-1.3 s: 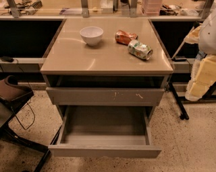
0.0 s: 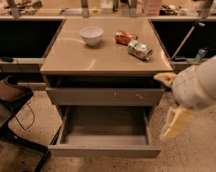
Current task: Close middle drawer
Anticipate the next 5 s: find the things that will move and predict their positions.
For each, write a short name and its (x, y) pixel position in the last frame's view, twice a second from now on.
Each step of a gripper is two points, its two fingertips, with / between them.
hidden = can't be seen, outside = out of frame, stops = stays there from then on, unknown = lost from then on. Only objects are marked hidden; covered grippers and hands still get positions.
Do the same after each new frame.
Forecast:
gray drawer: (105, 130) (105, 130) (105, 130) (105, 130) (105, 128) (105, 124) (105, 117) (105, 112) (105, 108) (105, 105) (105, 103)
robot gripper: (155, 77)/(162, 139) (140, 114)/(149, 164) (132, 145)/(141, 171) (130, 162)/(136, 171) (131, 155)/(133, 171) (132, 146)/(129, 171) (132, 138)/(127, 168) (130, 133)/(125, 163) (127, 128)/(121, 157) (126, 124)/(120, 151) (128, 119)/(122, 144)

